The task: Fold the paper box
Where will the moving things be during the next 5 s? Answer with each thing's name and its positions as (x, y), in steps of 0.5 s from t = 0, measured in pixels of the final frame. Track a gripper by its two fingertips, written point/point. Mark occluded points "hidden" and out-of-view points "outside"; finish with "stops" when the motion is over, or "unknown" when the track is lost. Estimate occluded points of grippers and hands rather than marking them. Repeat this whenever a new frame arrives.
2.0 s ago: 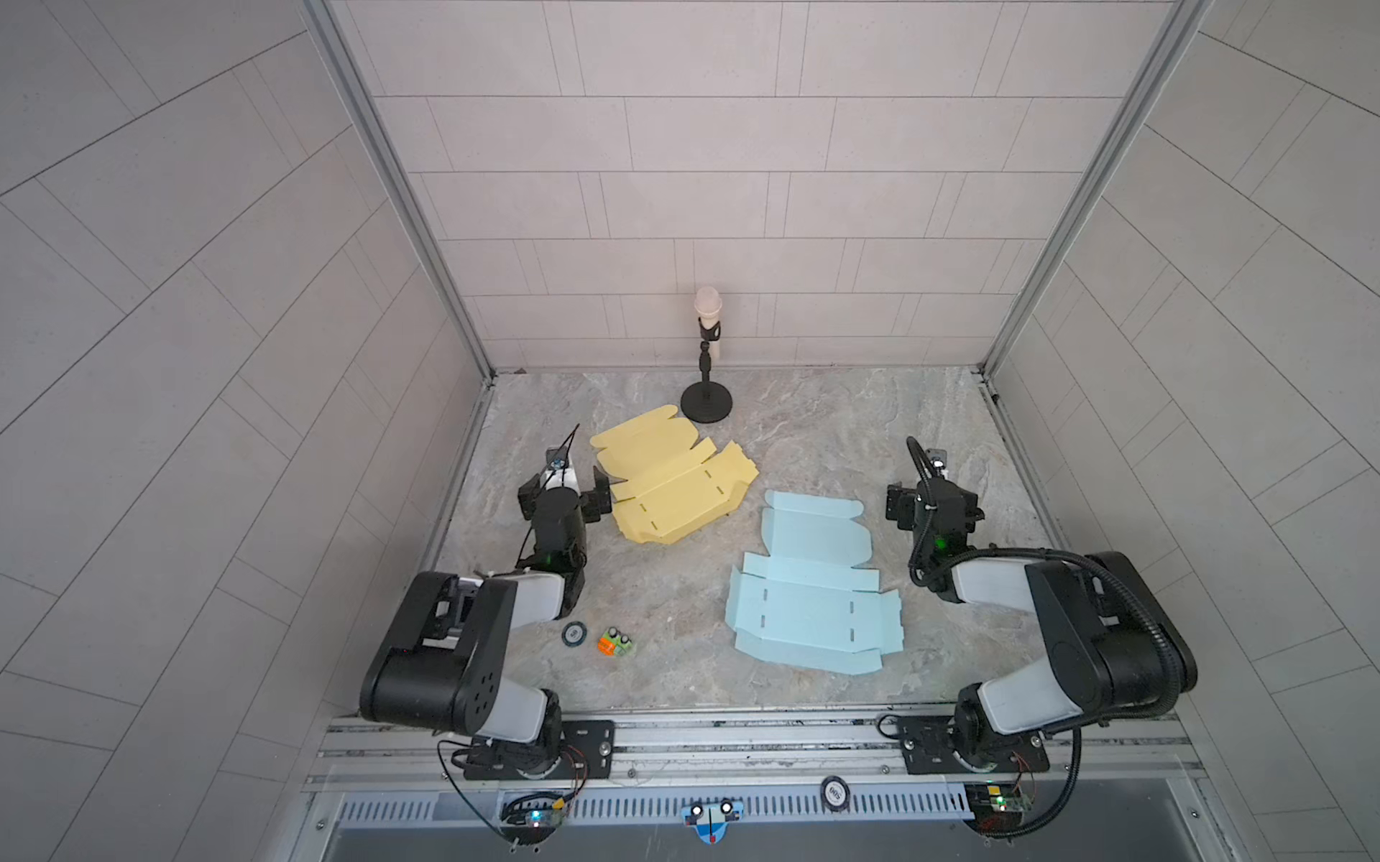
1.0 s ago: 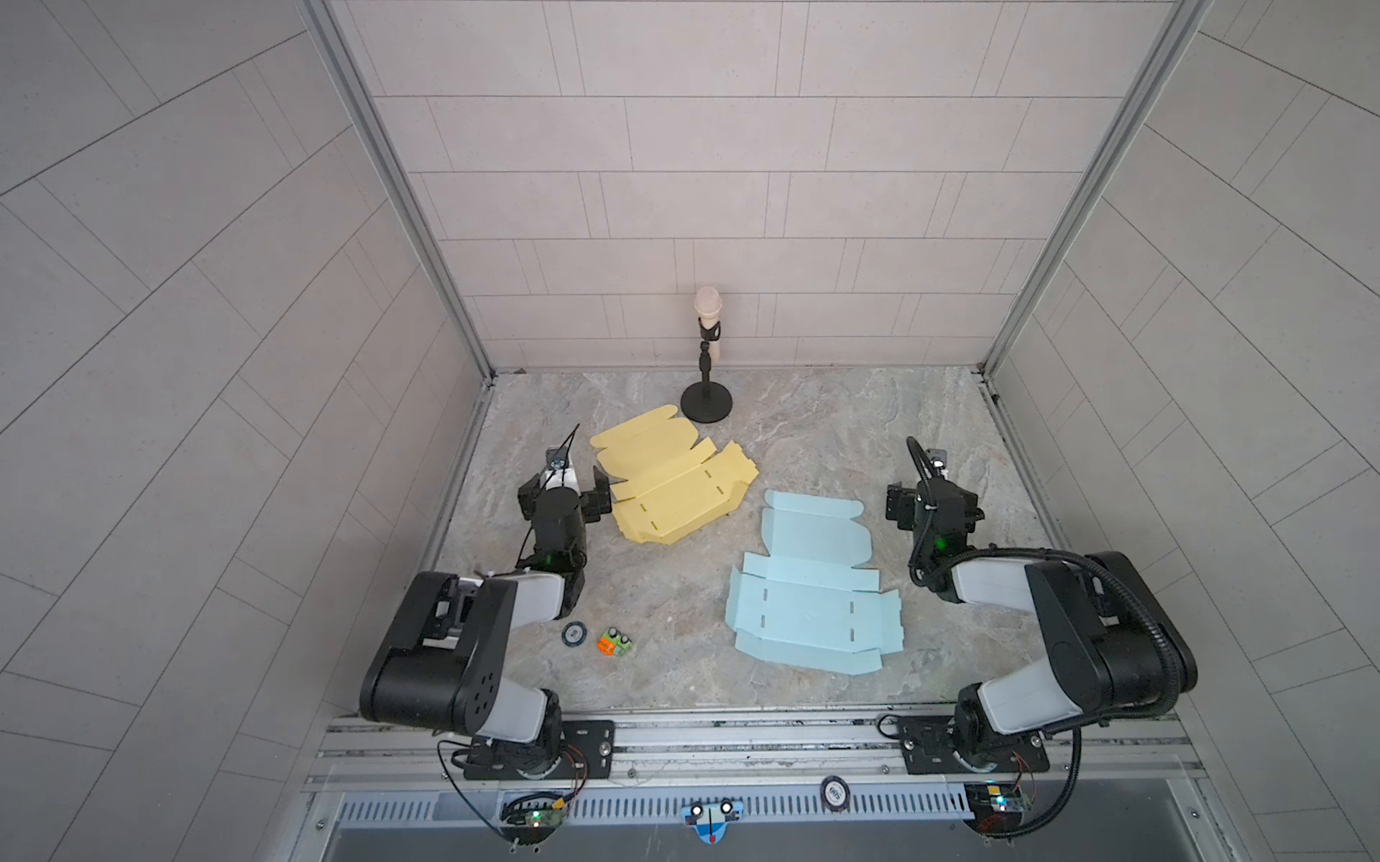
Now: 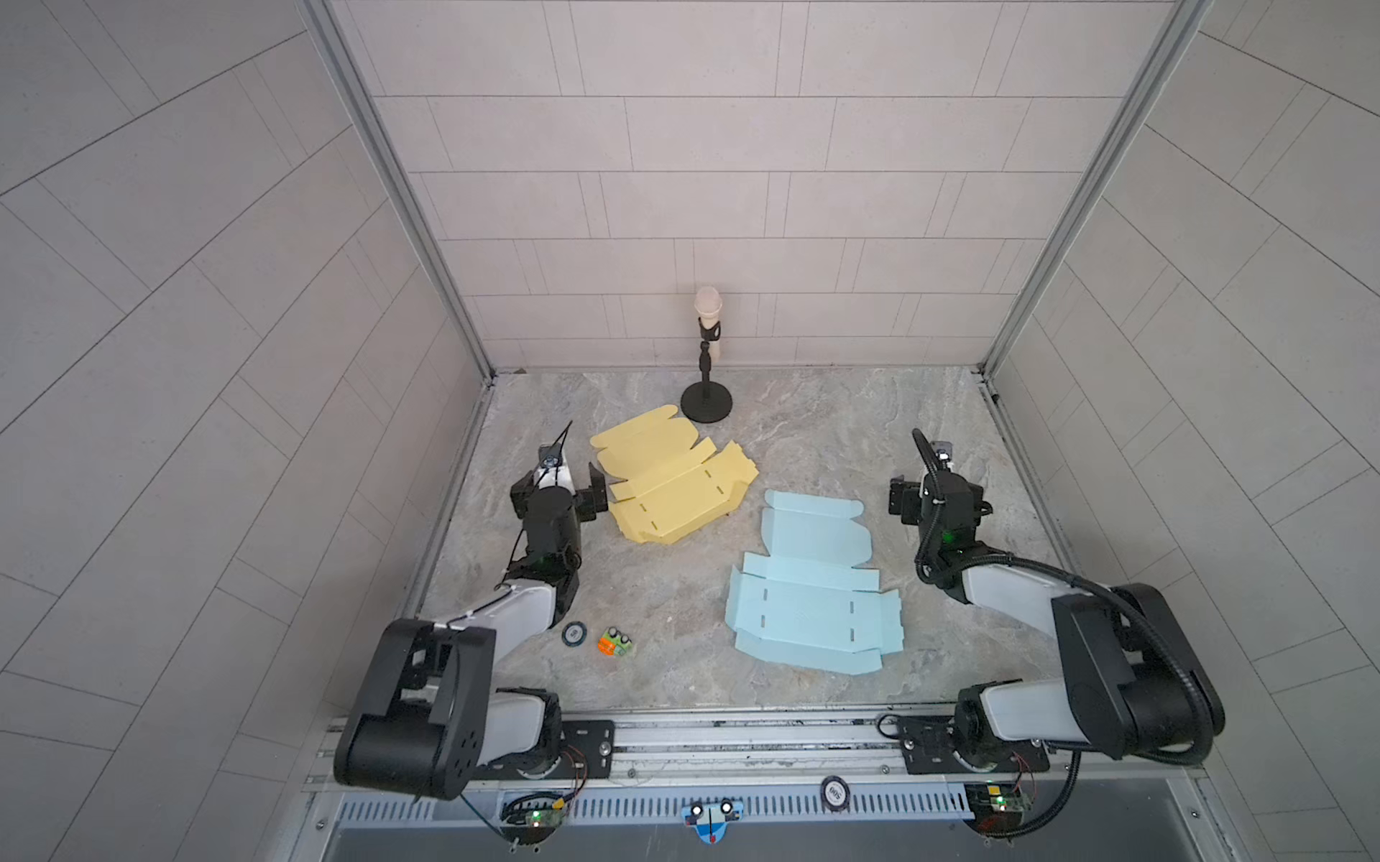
yellow flat paper box blank: (671, 476) (671, 476) (671, 476) (663, 473) (654, 468) (644, 464) (638, 465) stops
left gripper: (526, 472)/(595, 463) (582, 463)/(651, 470) (670, 469)/(716, 488) (669, 462)/(708, 481) (646, 453)/(681, 468) (623, 444)/(654, 455) (665, 479)/(690, 495) (723, 526)/(741, 548) (741, 562)/(751, 587) (737, 580)/(744, 604) (740, 590)/(749, 614)
right gripper: (897, 478)/(981, 487) (886, 446)/(968, 446) (821, 518)/(884, 500) (801, 535)/(856, 515) (790, 539)/(844, 521) (780, 542)/(831, 527) (789, 556)/(834, 540) (803, 571)/(842, 554) (811, 571)/(842, 555) (798, 557)/(824, 545) (765, 530)/(791, 523)

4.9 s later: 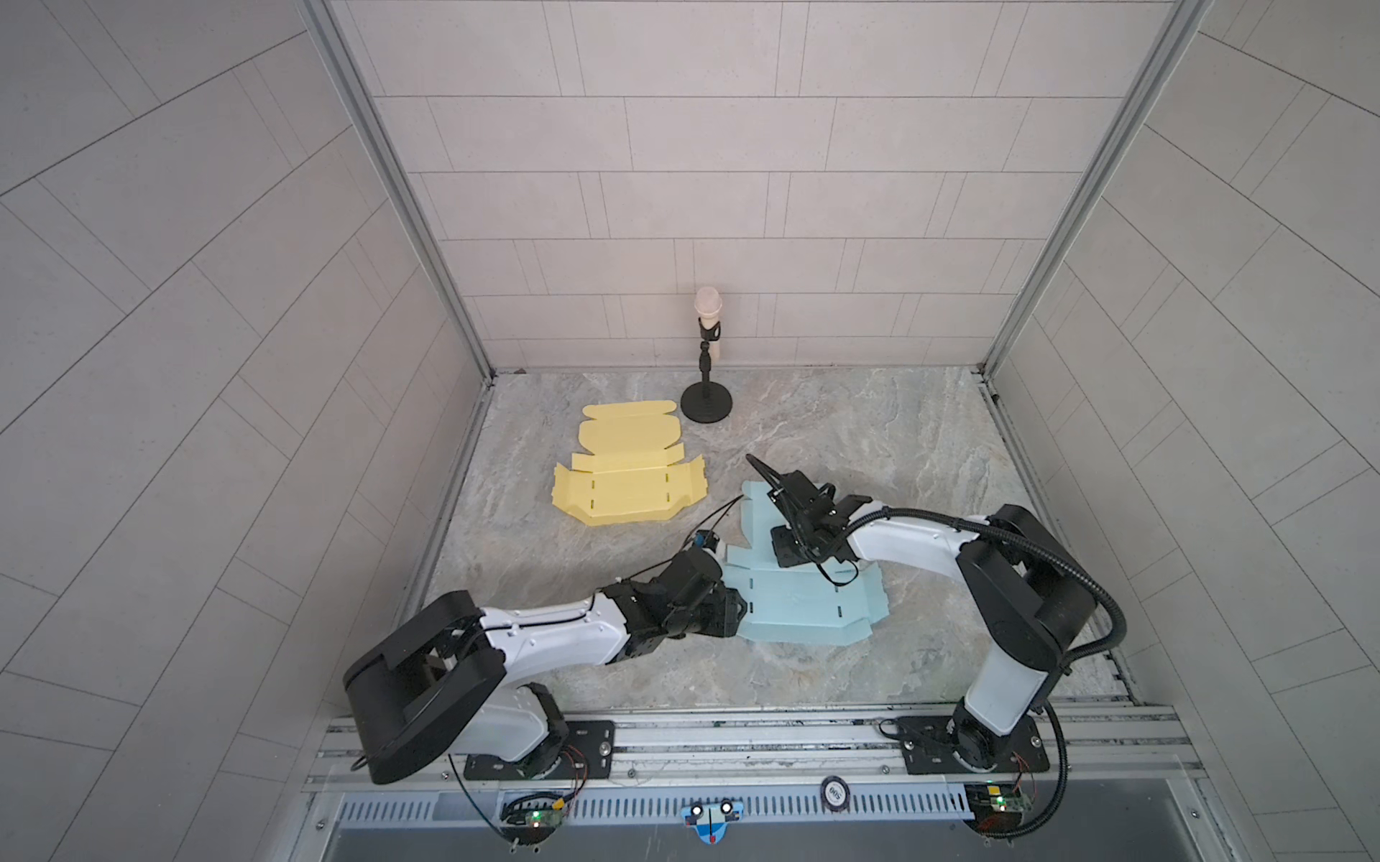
yellow flat paper box blank: (630, 468) (630, 468) (630, 468) (628, 468) (612, 468) (578, 471) stops
light blue paper box blank: (802, 573) (784, 560) (783, 560) (783, 560) (783, 560) (783, 560) (784, 559) (785, 558) (781, 556) (775, 553) (768, 549)
left gripper: (737, 590)/(746, 614) (739, 570)/(749, 594) (718, 517)/(732, 539) (715, 438)/(731, 457) (702, 421)/(715, 441) (669, 424)/(684, 448) (704, 476)/(717, 499) (739, 528)/(750, 550) (743, 553)/(752, 576) (750, 570)/(759, 592) (763, 585)/(771, 607)
right gripper: (772, 534)/(798, 528) (753, 517)/(779, 512) (762, 508)/(786, 509) (784, 547)/(812, 542) (789, 553)/(817, 547) (788, 560)/(815, 554) (795, 601)/(815, 589) (801, 643)/(815, 624) (806, 628)/(819, 609) (819, 604)/(831, 584) (820, 587)/(833, 565)

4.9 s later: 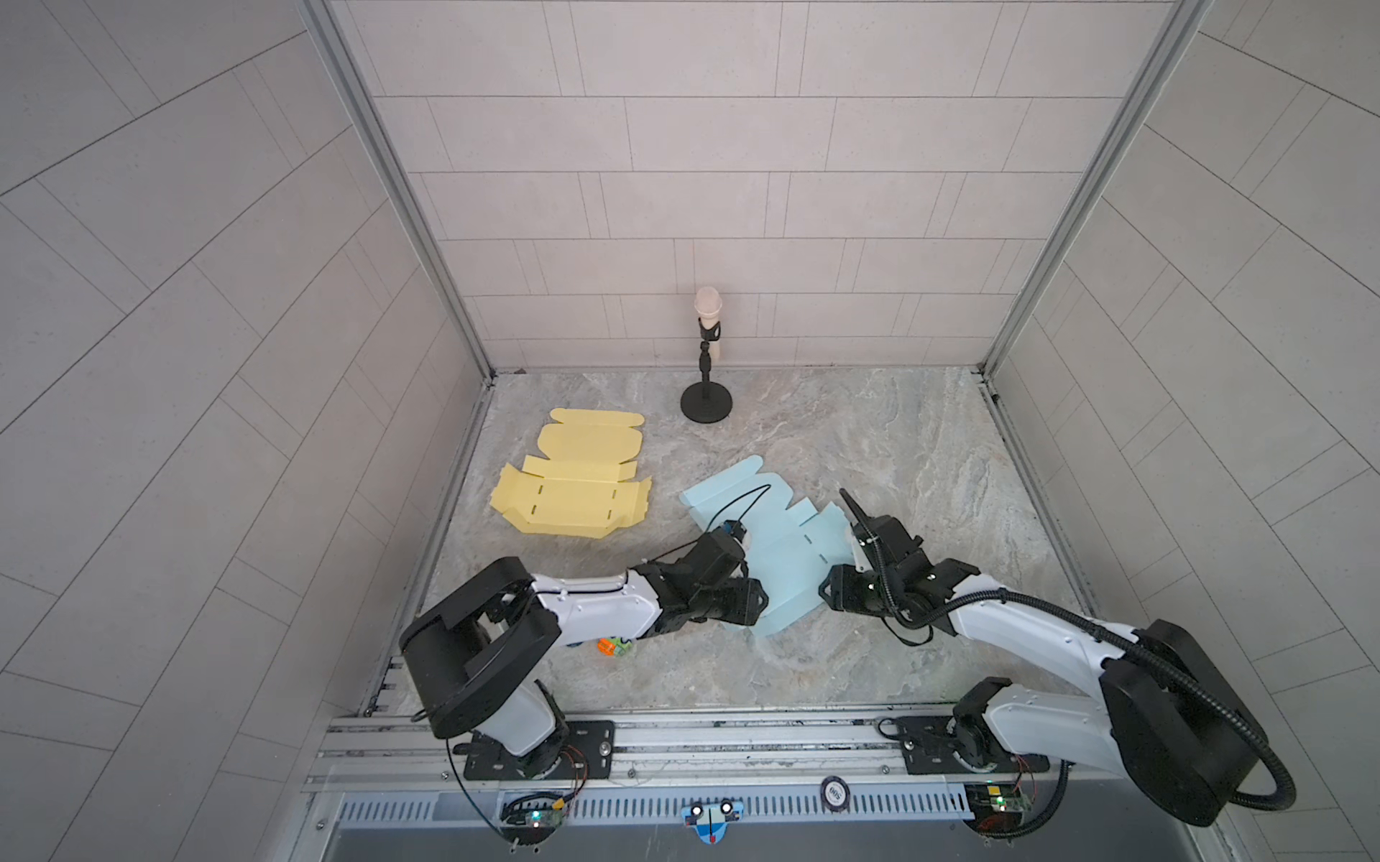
left gripper: (759, 582)/(768, 603) (779, 596)/(786, 620) (759, 572)/(765, 593) (746, 572)/(752, 593) (766, 592)/(773, 614) (775, 600)/(782, 624) (780, 604)/(786, 626) (785, 606)/(792, 625) (774, 587)/(781, 604) (750, 562)/(757, 579) (750, 567)/(756, 584)
right gripper: (819, 590)/(832, 569) (821, 573)/(834, 551) (820, 581)/(833, 561) (809, 594)/(822, 575) (815, 592)/(828, 572) (821, 585)/(832, 568) (822, 582)/(832, 567) (827, 580)/(837, 566) (841, 578)/(849, 562) stops

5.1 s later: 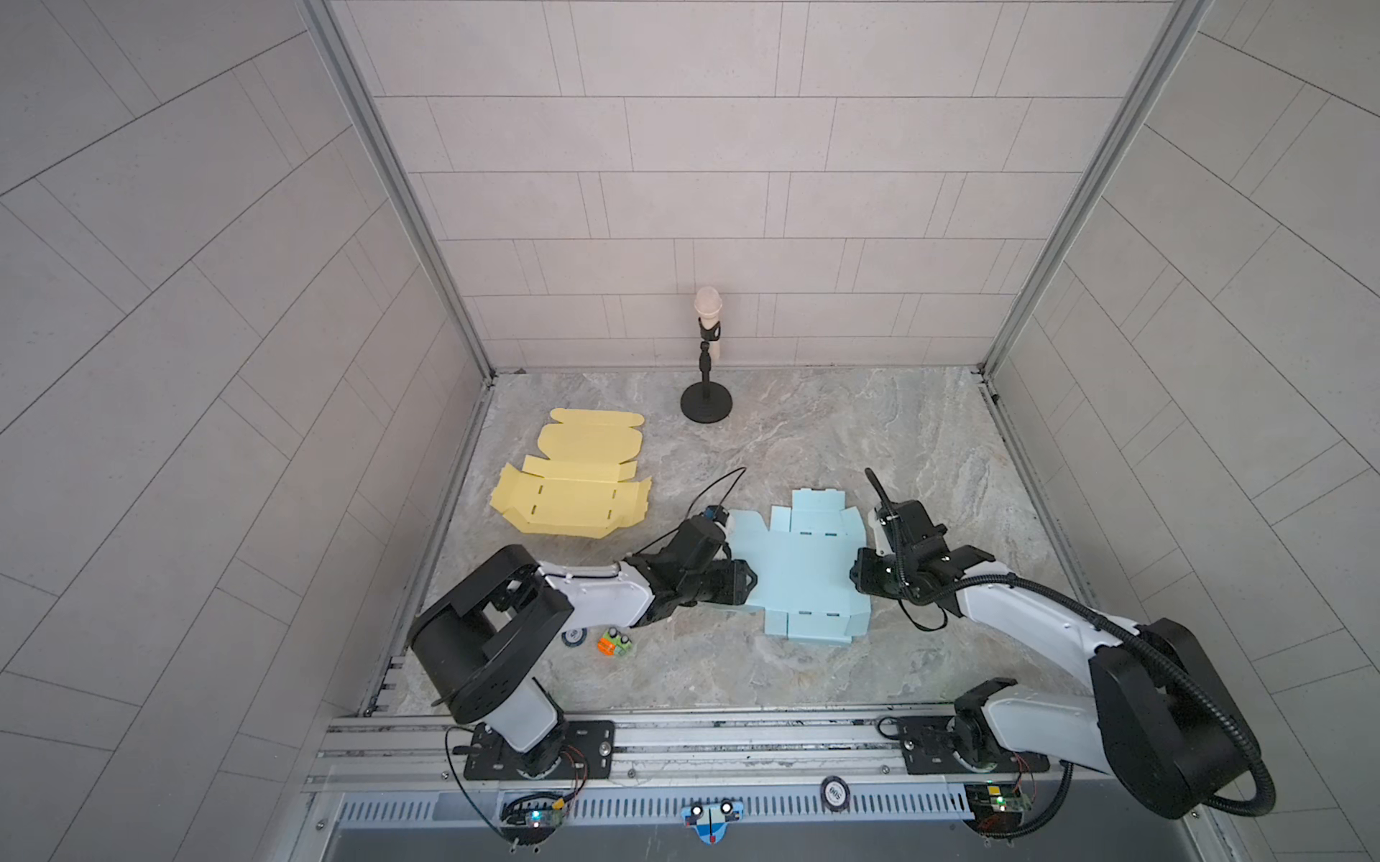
left gripper: (750, 567)/(757, 584) (759, 575)/(763, 590) (763, 577)/(767, 592) (787, 548)/(794, 562) (792, 513)/(798, 526) (799, 492)/(805, 505) (805, 481)/(811, 493) (808, 481)/(814, 493) (813, 491)/(819, 504) (815, 513)/(822, 526) (748, 493)/(755, 511)

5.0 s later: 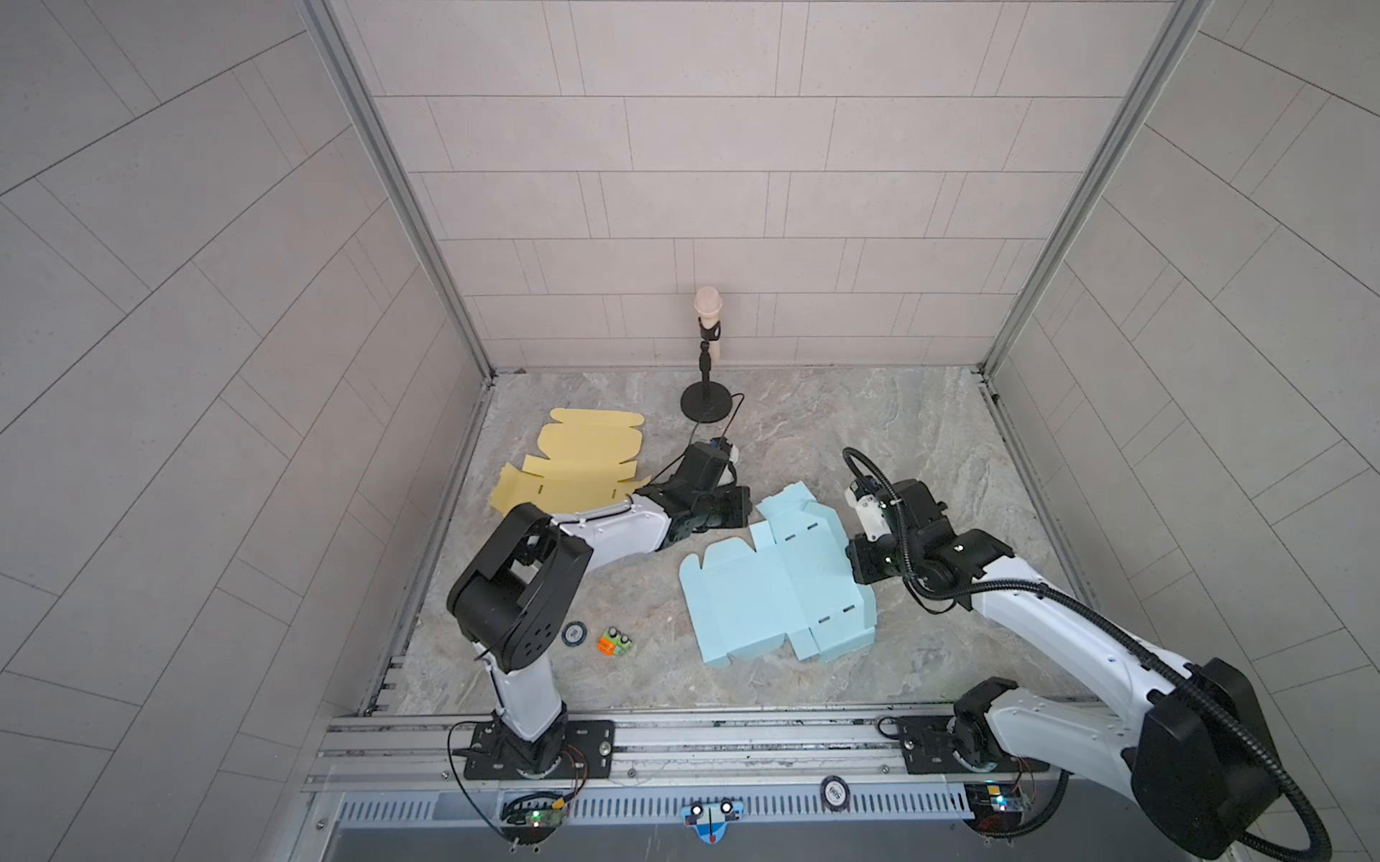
left gripper: (748, 493)/(755, 511) (751, 504)/(758, 520) (749, 512)/(756, 527) (753, 520)/(760, 535) (760, 540)/(766, 556) (722, 514)/(729, 524) (700, 484)/(707, 491) (705, 475)/(712, 482) (711, 490)/(717, 497) (713, 512)/(719, 521) (715, 534)/(721, 544)
right gripper: (845, 558)/(850, 545) (844, 560)/(848, 547) (842, 560)/(846, 547) (841, 560)/(845, 547) (832, 559)/(837, 546) (807, 560)/(813, 548) (761, 541)/(770, 531) (723, 537)/(735, 528) (713, 550)/(726, 541) (713, 561)/(724, 553) (712, 573)/(723, 564)

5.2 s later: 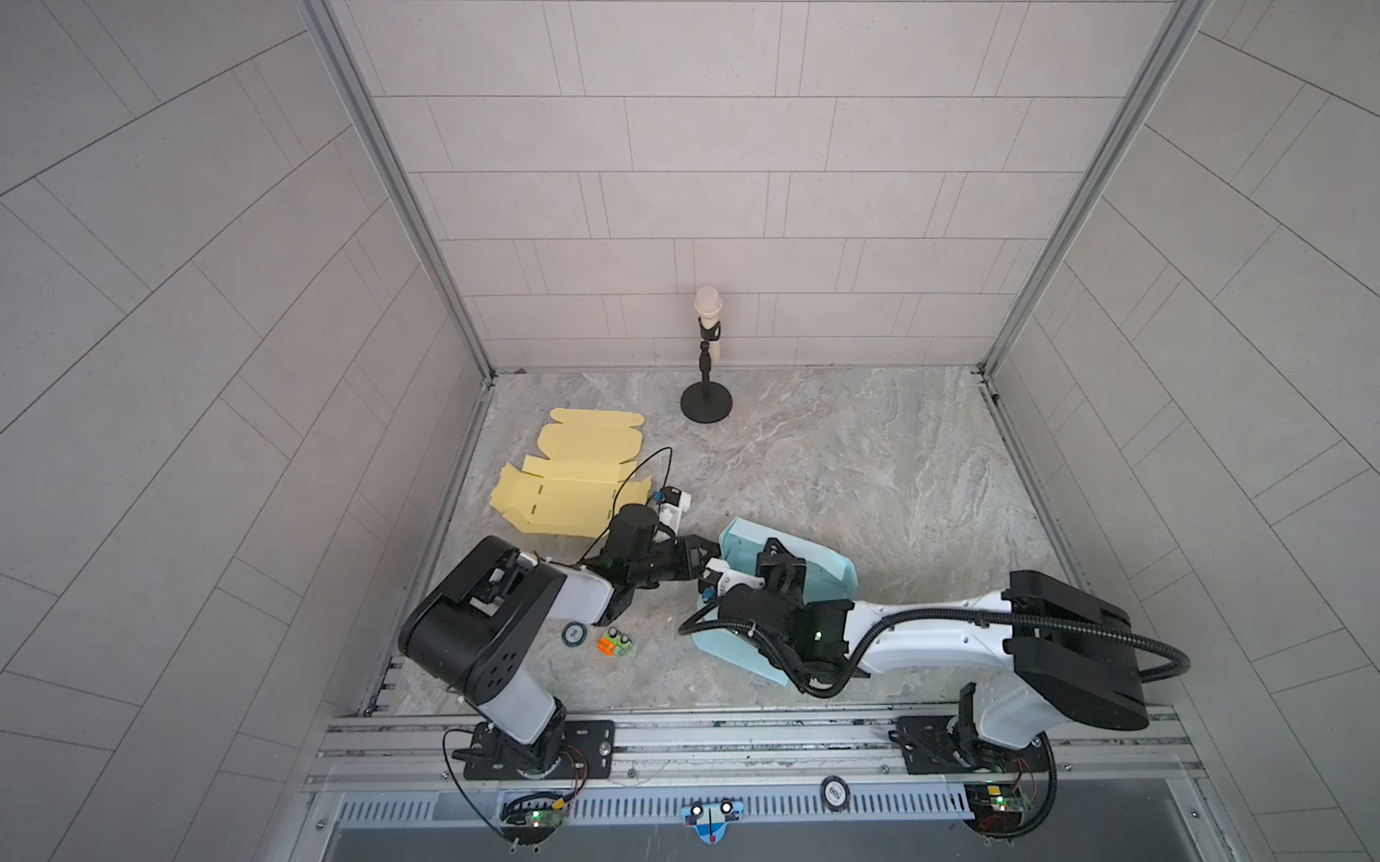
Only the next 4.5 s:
left gripper: (716, 543)/(722, 554) (719, 559)/(725, 567) (723, 567)/(728, 576) (727, 560)/(731, 568) (728, 558)/(731, 567) (727, 556)/(729, 567) (727, 559)/(729, 570) (728, 561)/(732, 572) stops
right gripper: (712, 578)/(722, 569) (707, 585)/(718, 577) (707, 591)/(718, 583) (705, 594)/(716, 586) (703, 592)/(713, 584) (701, 590)/(712, 581) (718, 591)/(729, 577) (756, 585)/(767, 563) (760, 542)/(771, 533) (746, 554)/(756, 544)

